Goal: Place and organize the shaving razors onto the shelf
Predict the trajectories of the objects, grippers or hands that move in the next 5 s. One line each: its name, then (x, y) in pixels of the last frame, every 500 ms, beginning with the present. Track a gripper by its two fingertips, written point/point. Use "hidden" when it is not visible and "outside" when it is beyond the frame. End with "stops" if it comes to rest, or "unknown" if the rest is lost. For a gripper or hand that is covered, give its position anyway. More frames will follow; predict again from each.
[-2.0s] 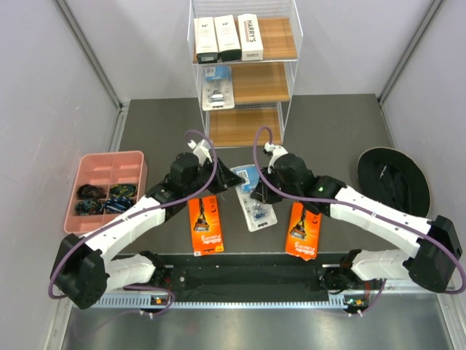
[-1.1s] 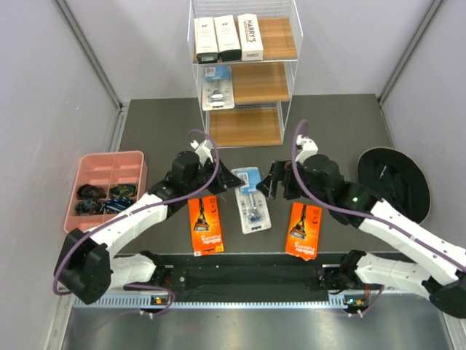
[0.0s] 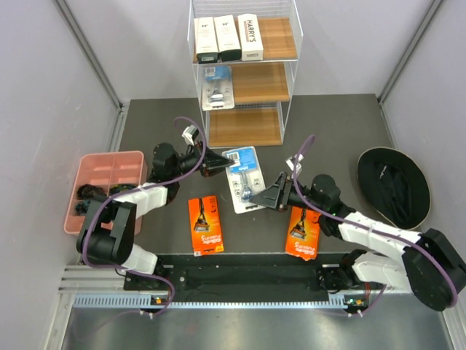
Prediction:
blue razor blister pack: (245, 180) (244, 178) (243, 175) (241, 174) (244, 176) (246, 174) (247, 175) (247, 169) (252, 136) (253, 106) (256, 86)
robot's left gripper: (233, 162)/(233, 161) (232, 161)/(232, 160) (228, 160)/(228, 159) (225, 161)/(225, 159) (225, 166)/(225, 158) (217, 170)/(225, 159) (186, 183)/(203, 172) (183, 188)/(201, 177) (186, 189)/(204, 178) stops
robot's right gripper: (250, 199)/(254, 201) (249, 197)/(251, 199) (253, 194)/(255, 197) (252, 193)/(253, 194) (254, 194)/(254, 194) (256, 193)/(256, 193) (257, 194)/(257, 195) (258, 187)/(258, 188) (261, 155)/(261, 155) (258, 123)/(258, 124) (258, 102)/(258, 103)

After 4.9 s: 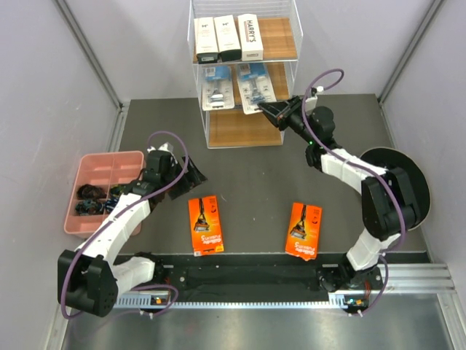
orange Gillette razor box: (206, 225) (206, 225) (206, 225) (206, 225) (206, 225) (206, 225) (206, 225) (206, 225) (209, 223) (215, 230) (220, 241)
robot's left gripper: (188, 189)/(206, 179) (189, 191)/(206, 181) (190, 192)/(207, 182) (191, 195)/(208, 185) (192, 195)/(209, 185) (188, 199)/(205, 190) (186, 218)/(203, 207) (187, 222)/(204, 210) (197, 224)/(212, 213) (205, 221)/(219, 213) (212, 242)/(225, 233)
robot's right gripper: (259, 104)/(259, 105) (258, 101)/(258, 102) (254, 102)/(254, 103) (254, 98)/(257, 112) (257, 94)/(260, 111) (256, 120)/(264, 135) (236, 189)/(251, 199) (224, 209)/(239, 216) (212, 222)/(224, 228) (214, 236)/(223, 242) (227, 241)/(237, 246)

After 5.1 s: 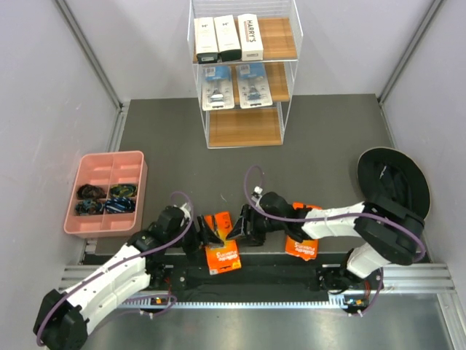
orange Gillette razor box: (221, 243) (223, 244) (223, 244) (223, 244) (219, 244) (220, 241) (225, 226) (243, 198) (248, 192) stops
robot's left gripper: (210, 252)/(223, 243) (209, 256)/(220, 246) (209, 256)/(219, 246) (209, 261)/(221, 251) (216, 251)/(222, 246) (217, 248)/(221, 246) (223, 230)/(228, 228) (241, 202)/(245, 200) (247, 196)/(250, 194) (249, 195)/(251, 193) (248, 194)/(252, 190)
robot's right gripper: (227, 238)/(236, 243) (228, 239)/(238, 244) (228, 242)/(237, 247) (234, 240)/(245, 243) (222, 256)/(230, 257) (222, 249)/(233, 251) (231, 227)/(246, 231) (251, 221)/(264, 227) (255, 215)/(263, 222) (250, 209)/(253, 214) (251, 207)/(252, 210)

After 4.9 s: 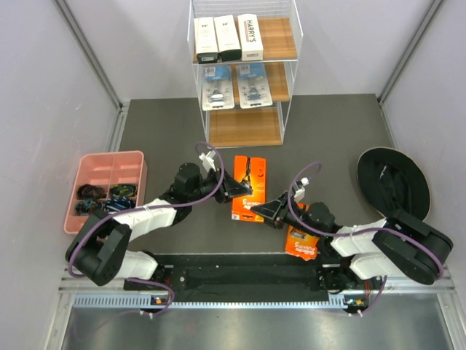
orange Gillette razor box: (249, 189) (248, 190) (255, 196) (256, 200) (243, 185) (226, 154) (222, 136) (220, 128) (222, 131) stops
robot's left gripper: (249, 193)/(251, 191) (243, 198)/(252, 192) (203, 193)/(220, 183) (177, 199)/(196, 188) (177, 200)/(197, 189) (176, 201)/(196, 190) (177, 201)/(196, 190) (180, 202)/(199, 192) (182, 202)/(200, 192) (194, 184)/(195, 183) (220, 180)/(220, 180)
robot's right gripper: (251, 208)/(252, 211) (253, 207)/(253, 209) (260, 213)/(261, 214) (262, 219)/(263, 221) (247, 202)/(249, 204) (229, 165)/(231, 167) (227, 149)/(229, 152) (222, 142)/(224, 144) (222, 142)/(226, 149) (225, 147)/(234, 158) (235, 159)/(244, 171)

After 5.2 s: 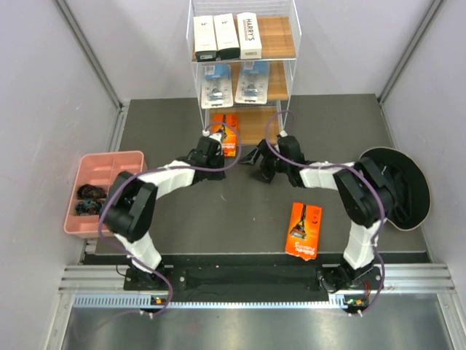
orange Gillette razor box: (304, 230) (304, 230) (304, 230) (304, 230) (304, 230) (304, 230) (303, 230) (296, 227) (284, 224) (275, 227) (275, 242)
robot's left gripper: (223, 175)/(223, 175) (225, 161)/(225, 161) (230, 151)/(230, 151) (233, 168)/(236, 168) (224, 174)/(243, 172) (224, 188)/(243, 186) (237, 198)/(254, 196) (248, 208)/(264, 206) (257, 216)/(273, 214) (261, 227)/(273, 226) (260, 243)/(273, 244)
robot's right gripper: (239, 162)/(250, 174) (256, 171)/(268, 182) (267, 179)/(281, 189) (274, 185)/(291, 195) (285, 192)/(305, 201) (298, 206)/(320, 218) (304, 226)/(326, 240) (293, 221)/(311, 230) (280, 223)/(297, 229) (272, 229)/(288, 233) (270, 247)/(287, 249)

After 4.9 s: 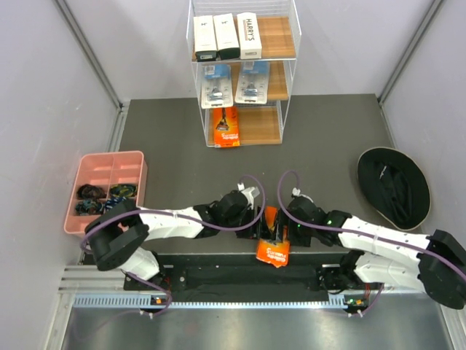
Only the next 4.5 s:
orange Gillette razor box: (275, 236) (272, 251) (268, 254) (269, 253) (265, 245) (257, 231) (247, 216) (235, 203) (232, 198) (229, 193)
robot's left gripper: (261, 238)/(274, 238) (254, 259)/(267, 261) (250, 261)/(262, 260) (260, 261)/(264, 260) (257, 250)/(260, 250) (249, 242)/(252, 242) (241, 217)/(244, 216) (229, 211)/(230, 209) (226, 205)/(227, 203) (225, 203)/(226, 201)
robot's right gripper: (270, 240)/(287, 243) (269, 254)/(285, 257) (268, 253)/(283, 256) (269, 254)/(283, 258) (266, 238)/(283, 242) (273, 230)/(290, 235) (267, 231)/(283, 237) (244, 219)/(257, 225) (234, 211)/(241, 215) (235, 210)/(237, 212)

